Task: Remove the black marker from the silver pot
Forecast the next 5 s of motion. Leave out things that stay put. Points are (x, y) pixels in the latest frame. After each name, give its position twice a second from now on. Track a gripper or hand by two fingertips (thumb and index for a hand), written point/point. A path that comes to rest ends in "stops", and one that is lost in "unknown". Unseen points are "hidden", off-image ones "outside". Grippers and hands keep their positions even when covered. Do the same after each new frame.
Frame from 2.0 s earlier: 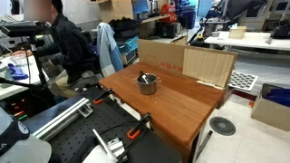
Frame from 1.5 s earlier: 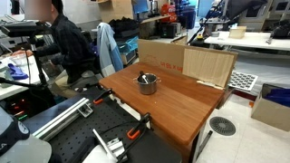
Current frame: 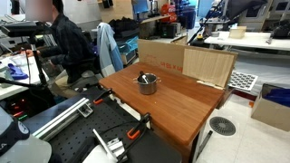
hand on the left: (25, 53)/(21, 53) (26, 51)/(22, 52) (26, 49)/(23, 51) (27, 48)/(24, 50) (32, 47)/(29, 49) (16, 52)/(10, 53) stops
gripper: (108, 7)/(111, 5) (108, 5)/(118, 1) (114, 10)/(130, 3) (123, 27)/(140, 18) (126, 45)/(145, 37) (126, 46)/(145, 38) (125, 49)/(144, 42) (127, 61)/(146, 55) (126, 69)/(143, 65) (133, 72)/(149, 67) (135, 77)/(150, 72)

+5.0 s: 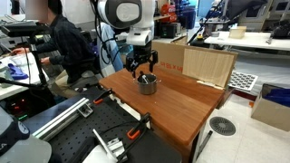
black and white marker: (145, 80) (145, 80) (145, 80) (146, 79) (146, 73) (144, 62) (141, 67) (138, 71) (137, 76) (136, 80) (138, 79)
gripper: (135, 77)/(150, 72) (135, 77)/(149, 72) (140, 76)/(147, 73) (142, 74)/(145, 73) (141, 70)/(144, 68) (137, 55)/(140, 53) (133, 53)/(137, 52) (132, 65)/(135, 64) (131, 72)/(134, 71) (130, 76)/(134, 75) (128, 76)/(138, 73)

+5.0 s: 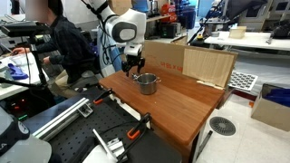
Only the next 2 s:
gripper: (128, 76)/(138, 73) (128, 73)/(140, 69) (130, 64)/(141, 60) (129, 47)/(141, 41) (128, 47)/(141, 42)

